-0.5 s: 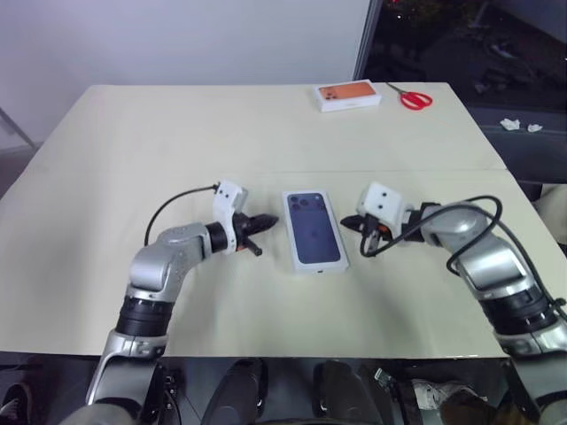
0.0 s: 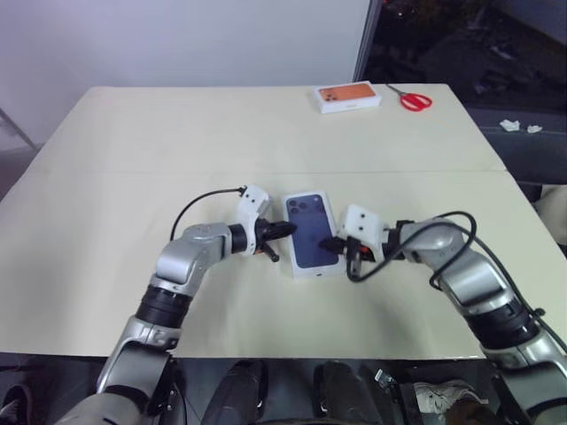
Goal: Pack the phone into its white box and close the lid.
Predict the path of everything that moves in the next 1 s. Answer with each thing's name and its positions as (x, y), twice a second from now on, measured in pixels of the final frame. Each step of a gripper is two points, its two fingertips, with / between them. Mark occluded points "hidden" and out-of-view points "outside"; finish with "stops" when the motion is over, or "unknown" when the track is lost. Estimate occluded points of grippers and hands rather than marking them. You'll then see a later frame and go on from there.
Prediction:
left gripper: (296, 226)/(297, 228) (282, 228)/(288, 233) (175, 197)/(198, 218)
right gripper: (319, 243)/(319, 245) (318, 220)/(312, 234) (357, 197)/(345, 230)

